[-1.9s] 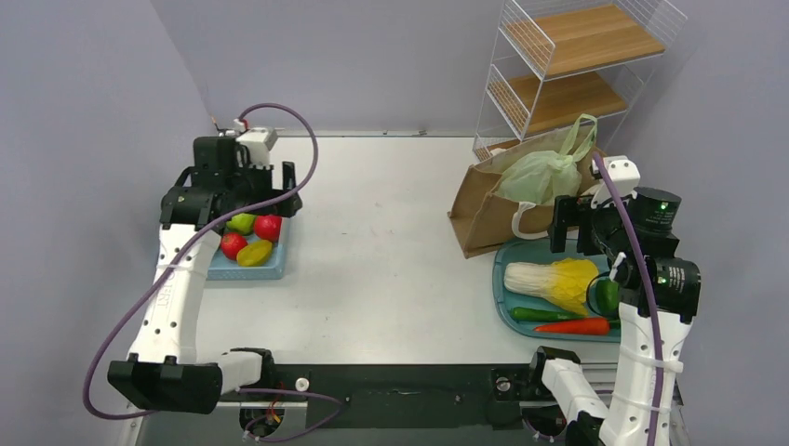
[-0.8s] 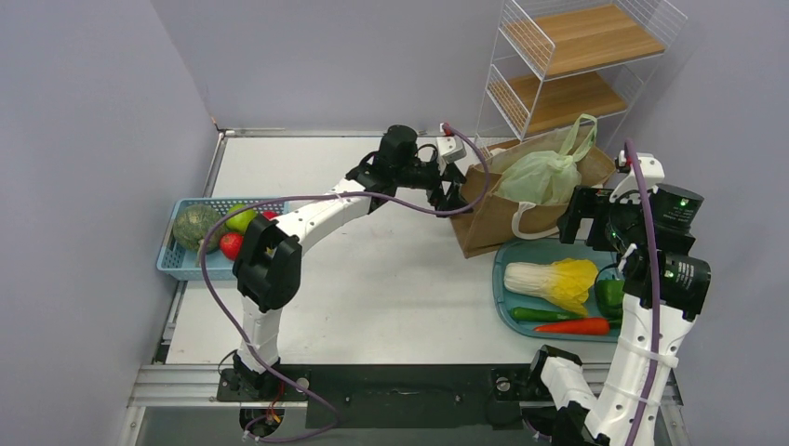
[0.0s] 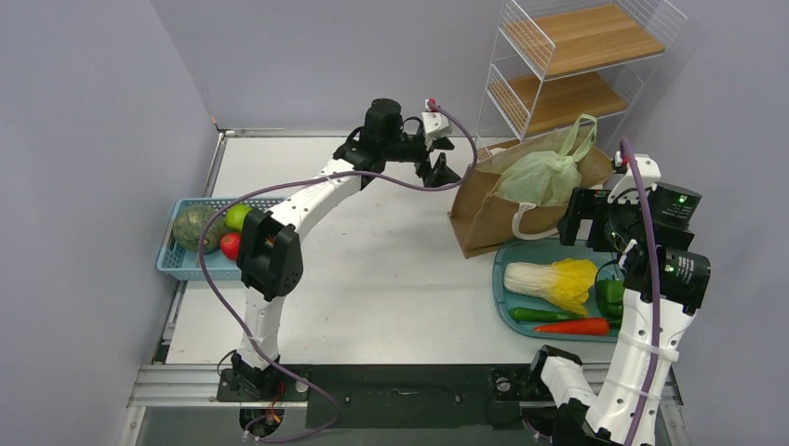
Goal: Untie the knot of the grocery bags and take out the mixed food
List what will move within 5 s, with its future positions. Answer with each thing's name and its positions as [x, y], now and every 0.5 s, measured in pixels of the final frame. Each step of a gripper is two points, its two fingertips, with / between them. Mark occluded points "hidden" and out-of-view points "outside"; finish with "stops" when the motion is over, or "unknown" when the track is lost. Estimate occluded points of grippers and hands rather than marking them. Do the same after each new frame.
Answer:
brown jute tote bag: [528, 197] [528, 197] [528, 197] [481, 204] [432, 210] [404, 213] [404, 213] [406, 213] [385, 192] [333, 144] [230, 133]
light green plastic bag: [542, 177] [542, 177] [545, 176] [498, 178] [442, 192] [409, 200] [407, 202] [414, 167] [441, 128] [486, 113] [439, 188]
small orange pumpkin: hidden hidden hidden hidden hidden hidden hidden hidden hidden [482, 161] [444, 225]
robot's left gripper: [454, 149]/[462, 180] [482, 180]/[483, 213] [492, 185]/[497, 198] [425, 186]/[426, 189] [352, 189]/[353, 209] [342, 184]/[349, 217] [343, 184]/[352, 217] [358, 192]/[364, 212] [353, 171]/[355, 174] [276, 128]/[280, 130] [174, 138]/[187, 139]
robot's right gripper: [559, 224]/[605, 225] [560, 225]/[605, 226] [560, 224]/[606, 226] [555, 206]/[598, 202] [494, 190]/[523, 169] [426, 190]/[444, 161] [407, 209]/[417, 181] [410, 179]/[411, 177] [491, 81]/[495, 79] [508, 99]/[512, 97] [450, 167]/[452, 165]

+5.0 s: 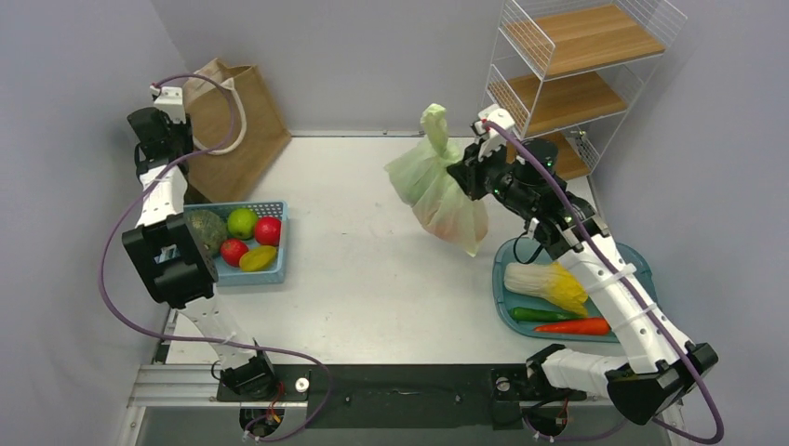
light green plastic bag: [439, 189] [386, 240] [376, 262] [375, 262] [372, 258] [382, 265] [383, 270] [377, 278] [374, 270] [383, 273] [382, 274]
small orange pumpkin: [444, 225] [402, 266] [390, 287] [389, 284] [388, 283] hidden hidden hidden [387, 276] [395, 280] [396, 280]
robot's left gripper: [172, 138]/[188, 138] [154, 111]/[192, 119] [268, 203]/[290, 225] [311, 198]/[323, 219] [282, 147]/[303, 169] [340, 180]/[349, 207] [386, 252]/[383, 281] [364, 262]/[364, 264] [315, 252]/[316, 254] [349, 248]/[350, 250] [341, 253]/[342, 255]
robot's right gripper: [448, 168]/[451, 166] [386, 222]/[388, 220] [374, 275]/[383, 248] [392, 260]/[402, 243] [377, 254]/[379, 251] [399, 253]/[400, 250] [404, 260]/[404, 257] [422, 263]/[422, 260] [460, 256]/[460, 253] [408, 264]/[418, 237] [410, 263]/[411, 261]

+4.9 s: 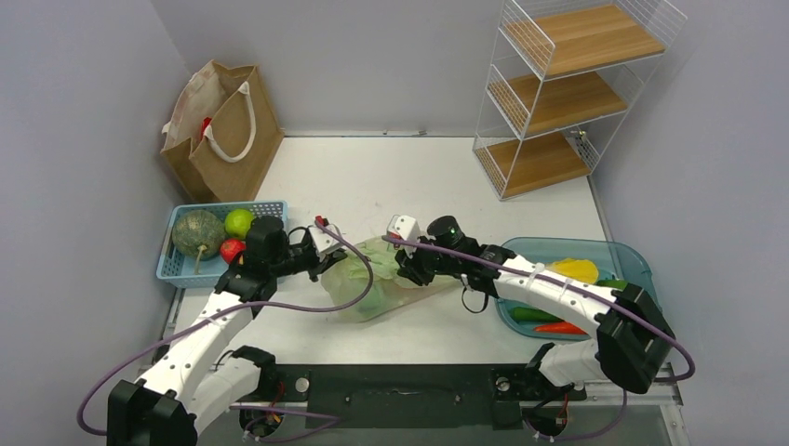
light green plastic bag: [383, 275] [377, 274] [372, 274] [379, 267] [383, 262] [381, 259] [382, 255] [387, 251] [388, 241] [394, 251] [394, 256]
small green striped watermelon: [366, 297] [364, 296] [363, 296] [361, 290] [358, 284] [355, 282] [351, 281] hidden hidden [376, 282] [374, 281]
small orange pumpkin: [396, 280] [397, 280] [397, 279] [402, 274] [403, 269] [400, 267] [396, 264] [396, 263] [396, 252] [407, 236] [408, 242]
robot's left gripper: [347, 252]/[348, 254] [319, 255]/[323, 262] [360, 226]/[371, 254] [341, 253]/[348, 265] [323, 208]/[329, 215] [329, 219]/[344, 249] [344, 228]/[353, 264] [355, 242]/[356, 281] [358, 280]/[357, 286] [310, 303]/[310, 305] [336, 230]/[338, 267]
robot's right gripper: [399, 272]/[402, 266] [429, 247]/[430, 245] [422, 248]/[423, 245] [447, 233]/[449, 231] [454, 214]/[456, 212] [440, 231]/[442, 229] [413, 229]/[430, 208] [410, 201]/[412, 199] [422, 187]/[424, 185] [443, 187]/[445, 186] [446, 201]/[448, 200]

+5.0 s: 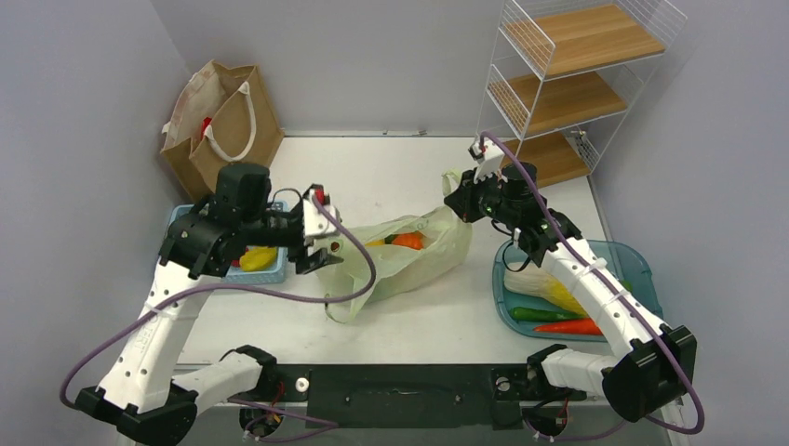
light green plastic bag: [394, 256] [390, 255] [404, 250] [398, 265] [396, 267] [389, 269] [380, 272] [378, 279] [377, 277] [380, 270] [382, 266]
small orange pumpkin: [408, 243] [413, 237] hidden [403, 264] [402, 261] [402, 260] hidden [390, 275] [389, 270] [390, 262] [391, 259]
yellow banana-like fruit: [376, 244] [374, 241] [376, 237] [370, 261] [373, 260] [369, 257] [363, 258] [364, 267] [366, 271] [363, 265] [362, 263]
robot's left gripper: [341, 222]/[343, 259] [413, 236]/[414, 238] [353, 237]/[360, 253] [348, 265]/[346, 290] [376, 242]/[378, 254] [344, 249]/[348, 262] [331, 255]/[335, 285] [339, 286]/[332, 318] [336, 304]/[331, 317] [344, 292]/[335, 317] [350, 266]/[354, 284]
robot's right gripper: [445, 200]/[447, 199] [443, 194]/[445, 193] [469, 208]/[471, 207] [460, 225]/[485, 214] [427, 214]/[430, 209] [435, 271]/[435, 267] [446, 292]/[446, 263] [418, 270]/[425, 243] [435, 238]/[436, 236] [421, 207]/[426, 199] [409, 235]/[414, 224]

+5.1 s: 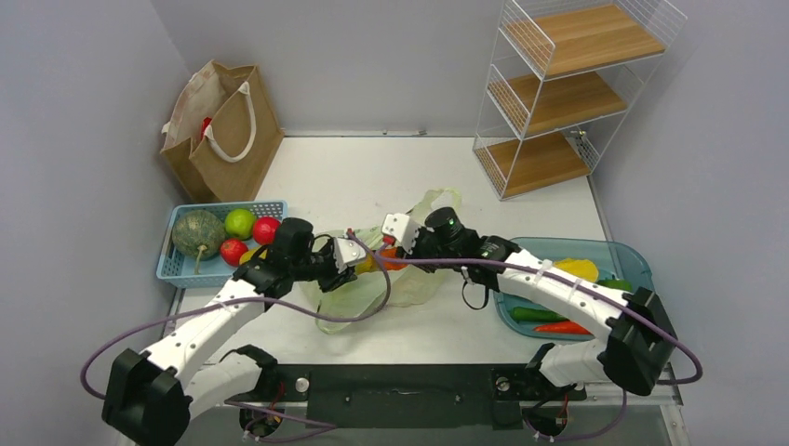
small green striped watermelon: hidden hidden hidden hidden hidden [365, 274] [366, 262] [367, 256] [368, 256] [374, 256] [376, 251]
yellow banana-like fruit: [362, 264] [351, 255] [359, 261] hidden hidden hidden [374, 240] [372, 240] [369, 239] hidden hidden
robot's left gripper: [353, 266]/[357, 276] [332, 249]/[336, 252] [361, 252]/[366, 278] [370, 275]/[373, 296] [366, 302]/[365, 305] [354, 328]/[353, 330] [364, 285]/[357, 315] [348, 239]/[358, 270] [373, 254]/[377, 275] [366, 238]/[377, 267] [371, 238]/[380, 266]
robot's right gripper: [407, 255]/[410, 247] [426, 301]/[425, 294] [415, 274]/[417, 261] [416, 264]/[422, 252] [418, 263]/[424, 252] [417, 265]/[423, 253] [406, 247]/[414, 231] [402, 239]/[415, 218] [433, 209]/[452, 192] [445, 207]/[465, 192] [446, 212]/[467, 197]

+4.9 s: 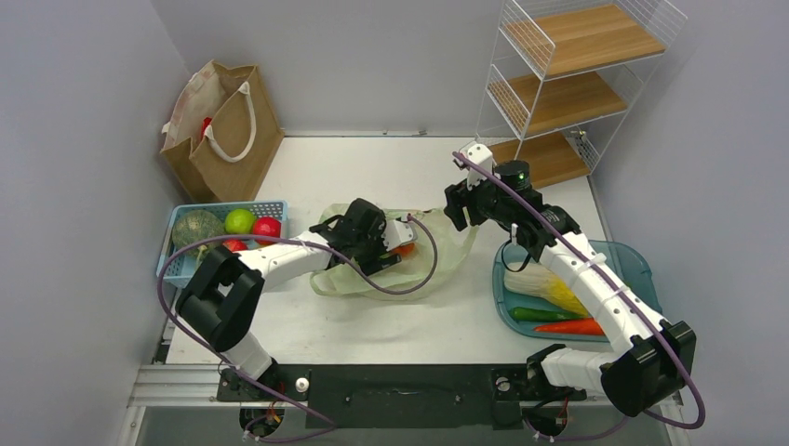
small green striped watermelon: [376, 256] [377, 230] [302, 212] [251, 235] [243, 251] [243, 238] [247, 231] [245, 242] [238, 257] stops
robot's left gripper: [370, 237]/[380, 264] [391, 229]/[398, 259] [244, 201]/[269, 212] [188, 232]/[217, 235] [235, 240]/[261, 249] [232, 221]/[260, 231] [231, 223]/[260, 224] [226, 233]/[254, 218] [258, 201]/[286, 212] [382, 255]/[385, 276] [401, 248]/[398, 265]
robot's right gripper: [446, 210]/[467, 195] [446, 212]/[467, 197] [446, 212]/[467, 197] [445, 213]/[466, 198] [444, 212]/[465, 196] [444, 212]/[465, 196] [427, 216]/[448, 197] [319, 211]/[339, 190] [363, 183]/[384, 164] [459, 194]/[483, 183] [471, 206]/[494, 197]

